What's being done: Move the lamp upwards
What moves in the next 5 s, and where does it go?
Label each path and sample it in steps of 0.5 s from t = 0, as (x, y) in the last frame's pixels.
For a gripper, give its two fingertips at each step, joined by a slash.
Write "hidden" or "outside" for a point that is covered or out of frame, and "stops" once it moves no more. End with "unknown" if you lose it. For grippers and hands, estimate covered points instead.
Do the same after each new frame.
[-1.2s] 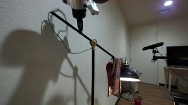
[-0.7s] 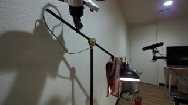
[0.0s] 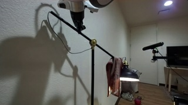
black floor lamp with brass joint: (99, 58) (95, 56) (93, 56) (96, 56) (94, 55) (92, 53) (91, 53) (90, 53) (92, 54) (100, 55) (100, 55)
red striped towel: (114, 76) (111, 76) (109, 77) (110, 77) (109, 77) (108, 75) (109, 72) (111, 66) (113, 59) (113, 59) (112, 62)
gripper: (79, 33)/(79, 33) (79, 36)/(79, 36) (79, 36)/(79, 36) (75, 26)/(75, 26) (67, 22)/(67, 22) (65, 22)/(65, 22) (63, 24)/(63, 24) (59, 31)/(60, 31) (57, 39)/(57, 39) (53, 52)/(53, 52) (48, 67)/(48, 67)

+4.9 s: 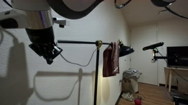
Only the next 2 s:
red striped towel: (111, 61) (113, 64) stops
gripper: (50, 63)/(50, 63) (33, 73)/(33, 73) outside outside outside

